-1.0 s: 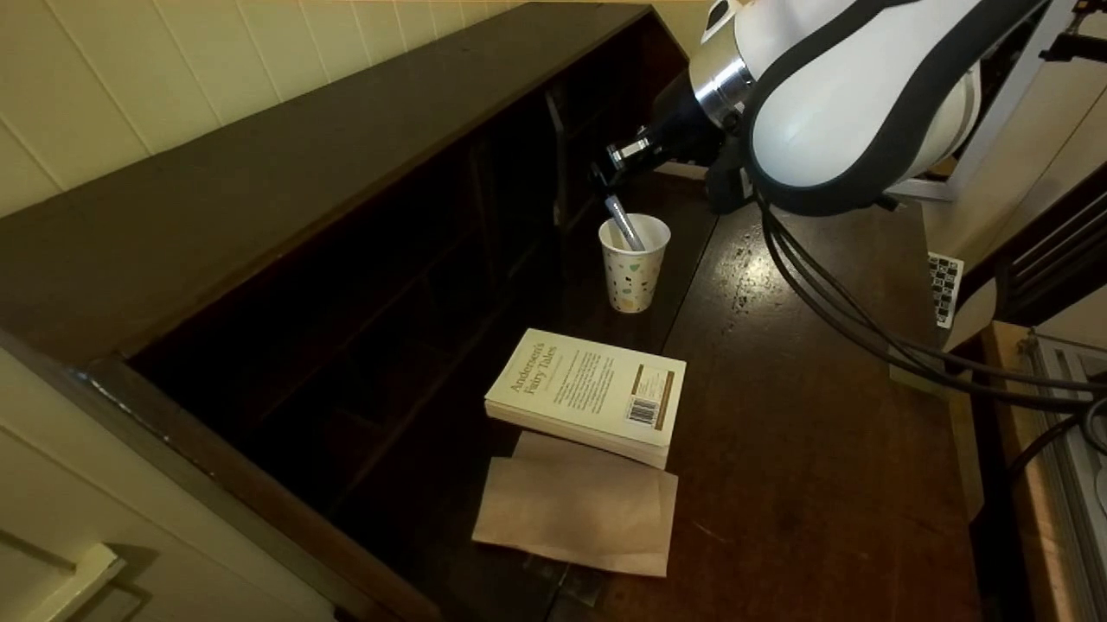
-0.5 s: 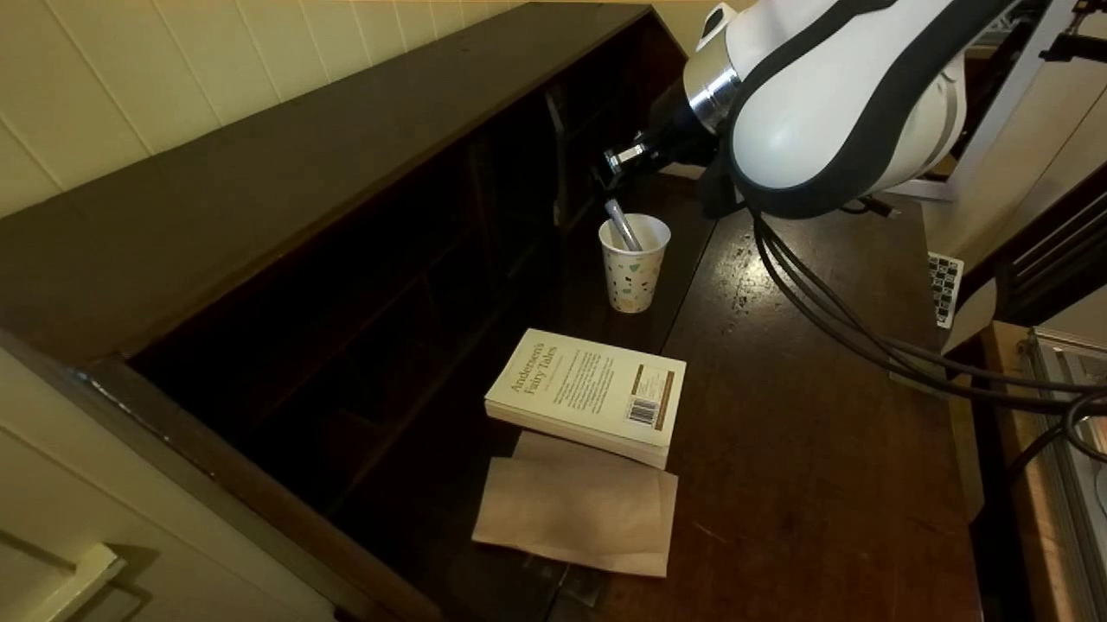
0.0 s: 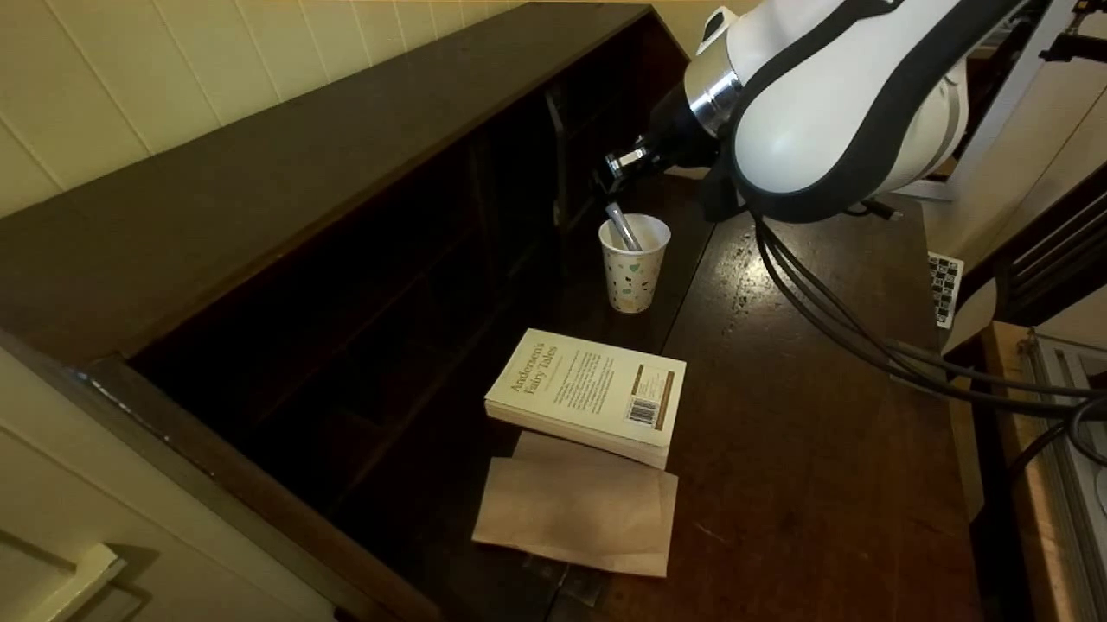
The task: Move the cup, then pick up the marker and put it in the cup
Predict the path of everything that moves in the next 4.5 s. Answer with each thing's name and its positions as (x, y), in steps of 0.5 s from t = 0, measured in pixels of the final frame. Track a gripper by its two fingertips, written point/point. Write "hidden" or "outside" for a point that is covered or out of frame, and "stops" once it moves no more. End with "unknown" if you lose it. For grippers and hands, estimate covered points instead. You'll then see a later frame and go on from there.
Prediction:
gray marker with black cap: (619, 218) (621, 220) (628, 232) (634, 240) (639, 249) (629, 252) stops
gripper: (605, 190)/(595, 193) (608, 189)/(598, 192) (614, 200)/(604, 204) (624, 197)/(603, 205) (640, 186)/(595, 202) (641, 181)/(594, 199) (642, 172)/(594, 186) (651, 173)/(605, 185) (667, 177)/(624, 190) (676, 171)/(635, 187)

